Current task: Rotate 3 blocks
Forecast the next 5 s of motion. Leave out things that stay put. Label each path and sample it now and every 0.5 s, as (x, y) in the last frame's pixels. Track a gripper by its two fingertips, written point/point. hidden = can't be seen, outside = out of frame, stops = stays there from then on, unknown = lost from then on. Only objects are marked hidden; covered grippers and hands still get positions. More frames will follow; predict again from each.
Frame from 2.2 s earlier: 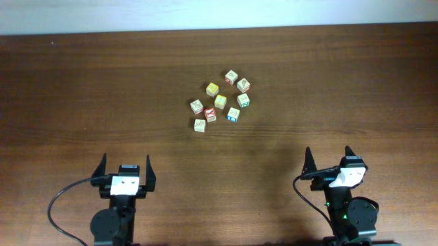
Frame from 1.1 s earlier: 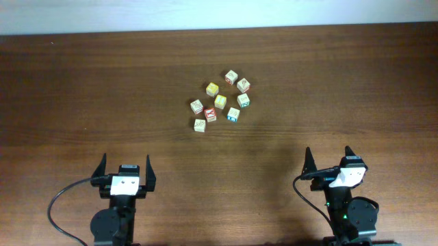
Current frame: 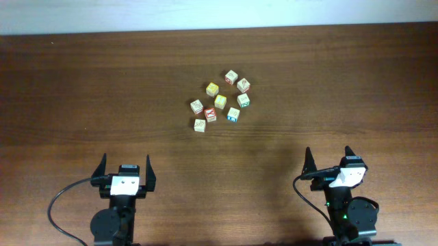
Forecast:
wooden block with red A and green side: (244, 100) (244, 100) (244, 100) (244, 100) (244, 100) (244, 100) (244, 100) hidden hidden (267, 140) (268, 143)
robot's left gripper: (108, 154)/(146, 156) (107, 154)/(146, 156) (108, 154)/(146, 156) (108, 154)/(146, 156) (105, 141)/(147, 146) (125, 82)/(160, 96) (137, 81)/(168, 92) stops
robot's right gripper: (308, 149)/(343, 147) (308, 149)/(343, 147) (308, 149)/(343, 147) (308, 149)/(343, 147) (301, 144)/(337, 135) (286, 86)/(319, 81) (230, 96)/(253, 92) (237, 99)/(250, 95) (249, 94)/(259, 92) (262, 140)/(274, 141) (235, 100)/(257, 103)

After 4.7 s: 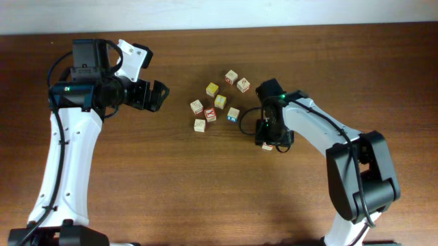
wooden block with blue side: (233, 115) (233, 115) (240, 125) (251, 140) (254, 143) (254, 143) (254, 143) (256, 144) (257, 143) hidden hidden
wooden block with red Y: (210, 115) (210, 115) (210, 115) (210, 115) (210, 115) (220, 123) (233, 134) (244, 142) (245, 146) hidden hidden
robot's right gripper: (259, 142)/(276, 143) (225, 107)/(241, 111) (234, 120)/(243, 122) (248, 142)/(257, 143) (222, 105)/(242, 104) (203, 113)/(219, 111) (217, 125)/(225, 124) (240, 140)/(249, 141) (250, 123)/(265, 125) (239, 153)/(239, 153) (247, 152)/(247, 152)

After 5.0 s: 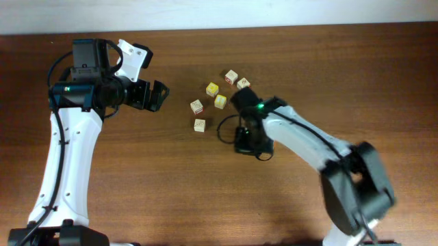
wooden block with red A and green side: hidden (268, 143) (259, 142) hidden hidden (254, 143) stops
wooden block with blue side: hidden (257, 143) (250, 143) hidden hidden (244, 143) stops
wooden block with red Y: hidden (246, 141) (240, 143) (235, 144) stops
robot's left gripper: (137, 80)/(168, 91) (137, 80)/(168, 91) (137, 80)/(168, 91) (137, 80)/(168, 91) (137, 80)/(168, 91) (137, 80)/(168, 91) (160, 90)/(184, 98) (208, 129)/(208, 129) (200, 118)/(200, 118) (198, 117)/(198, 117) (214, 145)/(214, 145)
robot's right gripper: (247, 152)/(247, 152) (275, 141)/(275, 141) (265, 139)/(265, 139) (256, 139)/(257, 139) (246, 155)/(246, 155) (248, 152)/(248, 152) (269, 128)/(269, 128) (264, 128)/(264, 128) (243, 131)/(243, 131) (252, 130)/(252, 130) (267, 136)/(267, 137)

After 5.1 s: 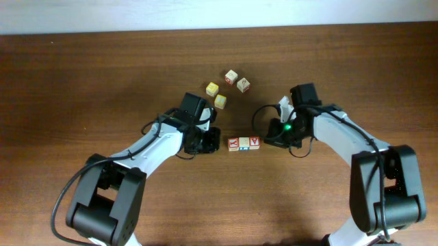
wooden block with red A and green side: (254, 143) (250, 144) (248, 144) (248, 144) (244, 141) (238, 137) hidden (229, 138) stops
wooden block with blue side: (244, 143) (240, 144) (238, 144) (237, 144) (234, 142) (229, 141) stops
wooden block with red Y: (233, 144) (230, 144) (228, 144) (227, 144) (225, 143) (224, 144) (227, 146) stops
robot's left gripper: (218, 147)/(218, 147) (221, 143)/(221, 143) (221, 143)/(221, 143) (223, 143)/(223, 143) (221, 142)/(221, 142) (216, 142)/(216, 142) (205, 135)/(205, 135) (180, 101)/(180, 101) (122, 95)/(161, 90) stops
robot's right gripper: (265, 140)/(265, 140) (256, 145)/(256, 145) (254, 144)/(254, 144) (254, 144)/(254, 144) (250, 143)/(250, 143) (232, 136)/(232, 136) (228, 137)/(228, 137) (228, 128)/(232, 127) (288, 135)/(325, 132) (301, 144)/(341, 143) (329, 123)/(374, 118)

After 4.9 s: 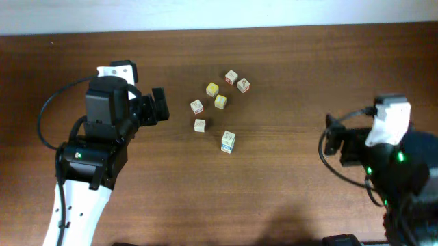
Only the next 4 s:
robot's left gripper: (122, 95)/(161, 91) (121, 95)/(160, 90) (121, 95)/(160, 90) (120, 96)/(159, 91) (110, 139)/(150, 146) (117, 151)/(155, 158) stops
robot's right gripper: (327, 119)/(372, 115) (315, 143)/(355, 137) (307, 150)/(344, 146) stops

